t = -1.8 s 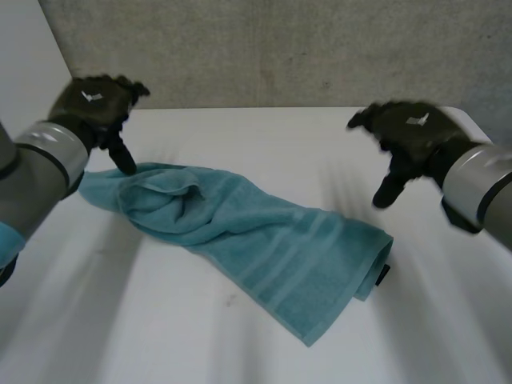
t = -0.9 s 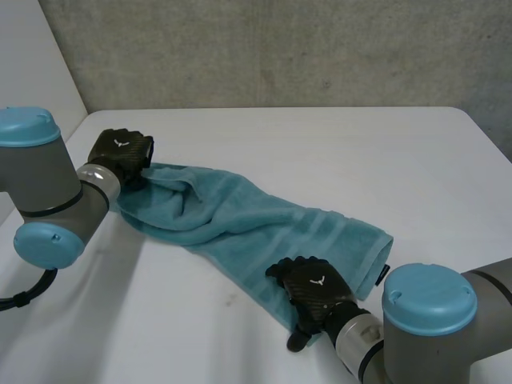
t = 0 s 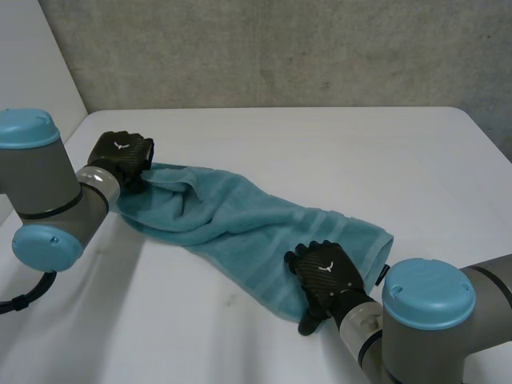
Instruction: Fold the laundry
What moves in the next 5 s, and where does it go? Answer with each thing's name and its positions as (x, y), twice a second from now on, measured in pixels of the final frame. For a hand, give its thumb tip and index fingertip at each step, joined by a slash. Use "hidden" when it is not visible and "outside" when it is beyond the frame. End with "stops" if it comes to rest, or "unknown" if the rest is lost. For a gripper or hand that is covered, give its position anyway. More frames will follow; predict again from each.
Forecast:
teal towel: (253, 233) (246, 223) (250, 226) (268, 42) (223, 202) stops
left robot hand: (140, 188)/(149, 164) (141, 187)/(148, 165) (129, 202)/(134, 183) outside (114, 250)/(106, 221) (118, 269)/(126, 242) (123, 288)/(146, 262) (114, 276)/(128, 252) (85, 266)/(100, 239) (84, 234)/(106, 188) (88, 260)/(129, 212)
right robot hand: (304, 330)/(288, 259) (322, 291)/(300, 244) (399, 234)/(383, 209) outside (405, 201)/(396, 180) (407, 207)/(399, 187) (410, 214)/(402, 194) (411, 212)/(403, 193) (412, 209)/(406, 190) (412, 211)/(404, 191) (412, 213)/(403, 193)

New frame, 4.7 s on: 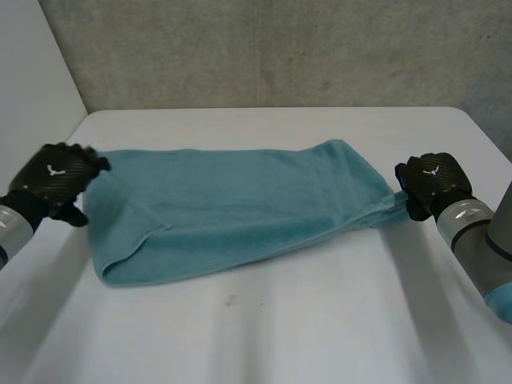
teal towel: (226, 205) (226, 205) (227, 207) (228, 205) (234, 209) (240, 197) (245, 170) (236, 197) (233, 209) (233, 212) (233, 214)
left robot hand: (83, 222)/(108, 167) (90, 285)/(142, 242) (82, 285)/(129, 248) (93, 276)/(124, 254) (100, 262)/(115, 249) (97, 236)/(106, 223) (91, 203)/(97, 189) (100, 263)/(107, 246) (113, 270)/(130, 246) (125, 257)/(155, 228) (126, 242)/(153, 218)
right robot hand: (412, 212)/(403, 192) (412, 214)/(403, 194) (410, 219)/(401, 198) (411, 218)/(403, 198) (421, 226)/(409, 208) (422, 211)/(411, 192) (416, 175)/(407, 153) (426, 202)/(418, 183) (428, 216)/(419, 197) (427, 223)/(418, 203) (428, 226)/(418, 206)

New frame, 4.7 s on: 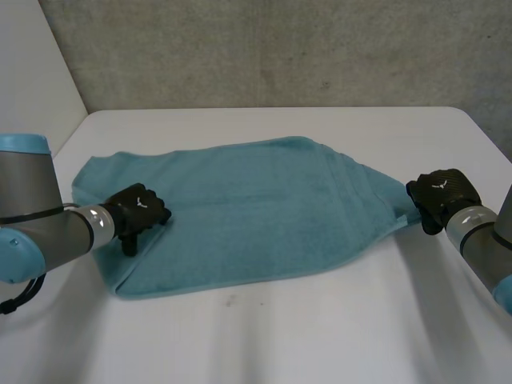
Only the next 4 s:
teal towel: (233, 214) (233, 214) (249, 211) (257, 211) (288, 61) (275, 148) (261, 214) (259, 211) (259, 202)
left robot hand: (130, 252)/(166, 220) (123, 235)/(144, 217) (52, 241)/(68, 223) (56, 214)/(69, 199) outside (94, 193)/(98, 175) (48, 222)/(55, 203) (65, 200)/(71, 181) (86, 178)/(90, 159)
right robot hand: (426, 226)/(417, 206) (428, 226)/(418, 206) (486, 236)/(472, 217) (482, 203)/(464, 185) (502, 61)/(498, 45) (440, 180)/(430, 160) (491, 235)/(474, 217) (464, 209)/(450, 188) (430, 186)/(419, 162)

